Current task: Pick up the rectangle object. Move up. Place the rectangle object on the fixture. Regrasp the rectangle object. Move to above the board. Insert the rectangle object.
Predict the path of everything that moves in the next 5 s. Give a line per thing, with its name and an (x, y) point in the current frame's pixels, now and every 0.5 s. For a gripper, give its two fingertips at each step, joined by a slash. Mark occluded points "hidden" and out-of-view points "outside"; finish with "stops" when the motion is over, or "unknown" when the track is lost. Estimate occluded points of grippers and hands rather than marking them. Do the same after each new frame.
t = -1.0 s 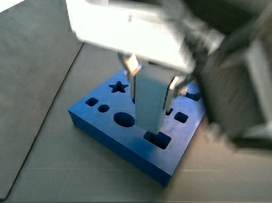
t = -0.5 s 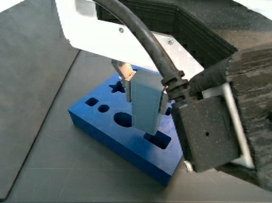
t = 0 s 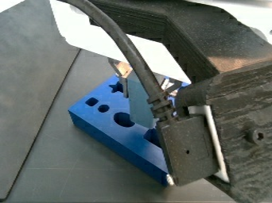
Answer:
gray-blue rectangular block: (143, 98) (155, 99) (159, 101) (159, 102) (157, 103) (148, 107) (149, 109) (149, 111) (144, 111) (152, 111) (153, 113)
gripper: (157, 105)/(134, 96) (172, 100)/(149, 92) (168, 111)/(145, 101) (175, 109)/(152, 99) (169, 110)/(147, 99) (160, 114)/(138, 102) (160, 118)/(139, 106) (160, 119)/(139, 107) (155, 119)/(135, 107) (164, 119)/(143, 106) (163, 122)/(143, 108)

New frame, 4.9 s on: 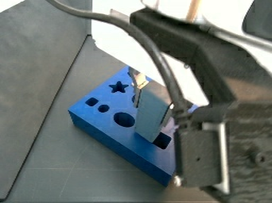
gray-blue rectangular block: (153, 113) (152, 114) (153, 115) (154, 116) (156, 116) (159, 116) (152, 115) (150, 116) (156, 115) (158, 116) (159, 118)
gripper: (164, 120)/(143, 107) (162, 123)/(142, 109) (161, 124)/(141, 111) (163, 125)/(142, 113) (167, 123)/(146, 111) (170, 123)/(150, 112) (161, 122)/(141, 111) (161, 122)/(141, 110) (162, 123)/(141, 111) (170, 123)/(149, 112) (170, 124)/(148, 113)

